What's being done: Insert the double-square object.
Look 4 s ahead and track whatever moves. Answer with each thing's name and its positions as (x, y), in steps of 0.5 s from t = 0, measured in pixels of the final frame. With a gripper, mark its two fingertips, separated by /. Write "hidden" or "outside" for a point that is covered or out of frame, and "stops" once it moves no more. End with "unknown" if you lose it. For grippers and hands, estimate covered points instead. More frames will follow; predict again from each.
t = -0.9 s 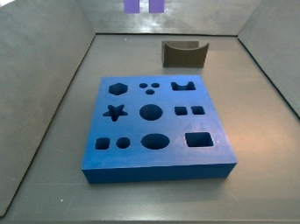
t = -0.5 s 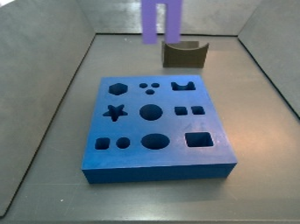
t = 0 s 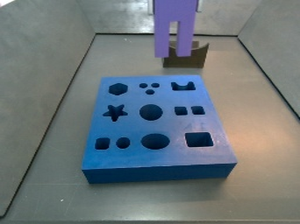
purple double-square peg: (175, 15) (184, 35) (189, 55) (200, 82) (201, 88) (199, 88) (197, 88) (196, 97) (194, 107)
robot gripper: (151, 14)/(199, 12) (161, 36)/(207, 33) (168, 57)/(210, 55) (182, 83)/(220, 83) (183, 91)/(221, 89) (181, 90)/(219, 89) (180, 90)/(217, 88) (178, 99)/(214, 98) (177, 108)/(211, 108)

